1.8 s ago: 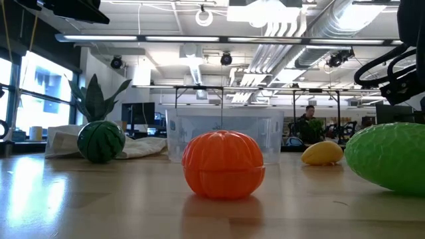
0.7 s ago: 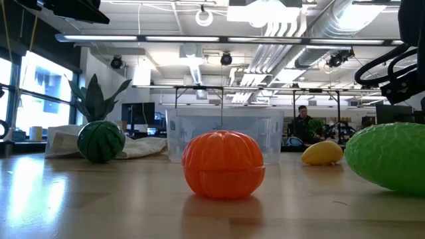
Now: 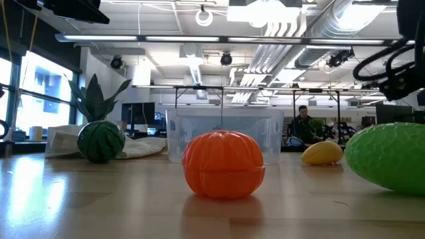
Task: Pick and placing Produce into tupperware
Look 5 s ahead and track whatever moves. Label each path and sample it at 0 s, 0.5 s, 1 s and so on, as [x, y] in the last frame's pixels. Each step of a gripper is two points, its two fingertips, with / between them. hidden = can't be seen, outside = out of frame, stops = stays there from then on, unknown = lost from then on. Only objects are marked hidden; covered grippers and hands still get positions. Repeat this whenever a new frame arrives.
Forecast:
red toy fruit: hidden [347, 5] [316, 25] [265, 59] [237, 96] [242, 127] [246, 137] stops
robot's right gripper: outside [384, 54]/[393, 59] outside [232, 34]/[243, 47] [237, 107]/[246, 111] [243, 132]/[249, 132] [246, 144]/[250, 143] [250, 150]/[254, 149] [248, 150]/[251, 149] [246, 145]/[250, 145] [252, 112]/[256, 116]

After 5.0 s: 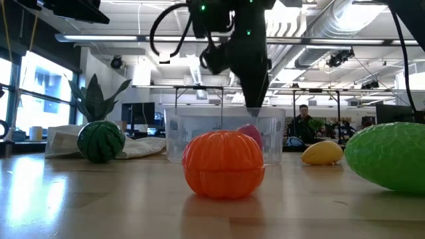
robot's right gripper: [252, 112]/[256, 116] [293, 46]/[288, 57] [374, 84]/[346, 90] [388, 110]/[351, 110] [359, 125]/[327, 122] [344, 147]/[314, 140] [344, 153]/[317, 147] [346, 164]/[321, 157] [341, 163]/[319, 157] stops

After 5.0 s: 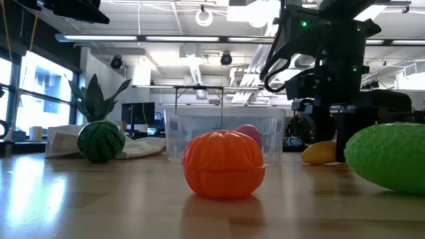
yellow toy mango: [325, 153] [328, 153] [328, 153] [327, 153] [326, 153] [326, 153] [326, 153] [326, 150] [326, 146] [312, 136] [270, 113]
robot's right gripper: [338, 162]/[322, 158] [339, 139]/[325, 137] [342, 127]/[329, 127] [339, 146]/[325, 144] [341, 158]/[327, 155] [341, 159]/[327, 156] [341, 166]/[326, 163] [340, 166]/[327, 163] [339, 165]/[328, 163] [335, 134]/[326, 135] [264, 36]/[263, 44]

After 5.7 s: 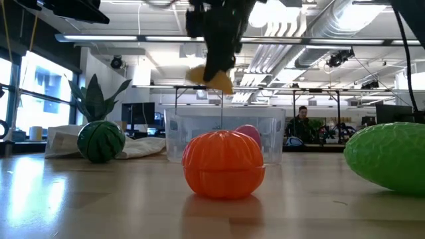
yellow toy mango: [210, 79] [210, 106] [211, 132] [215, 141] [216, 143] hidden hidden hidden hidden hidden hidden
robot's right gripper: [207, 83]/[208, 87] [206, 119]/[208, 122] [208, 137]/[210, 140] [217, 150]/[218, 152] [215, 149]/[216, 151] [213, 148]/[214, 150] [212, 147]/[215, 151] [213, 146]/[216, 151] [215, 126]/[218, 132] [247, 60]/[250, 69] outside/[338, 10]

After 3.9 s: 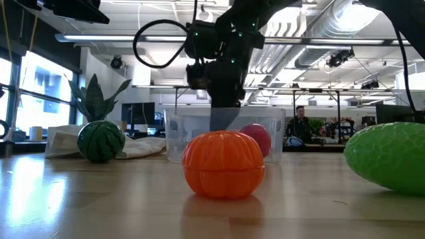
robot's right gripper: [213, 132]/[217, 138] [236, 77]/[239, 86] outside/[300, 8] [391, 9]/[386, 42] [378, 59]/[388, 88] [401, 112]/[399, 130] [407, 151]/[402, 162] [411, 167]/[404, 174] [402, 168]/[397, 173] [395, 185]/[394, 186] [393, 185]/[397, 186]

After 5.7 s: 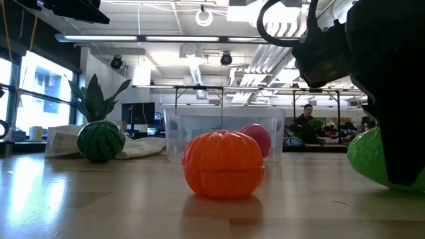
bumpy light green toy gourd: [400, 159] [401, 159] [392, 93] [327, 27] [248, 5] [234, 73] [246, 118] [252, 123] [252, 123] [249, 126] [251, 130]
robot's right gripper: [407, 188]/[407, 188] [412, 189]/[411, 188] [398, 141]/[400, 152] outside/[304, 35] [229, 1]/[238, 27] [220, 72]/[229, 86] [233, 123]/[241, 130] [240, 130]/[247, 135] [239, 131]/[246, 135] [236, 130]/[244, 134] [235, 137]/[243, 141]

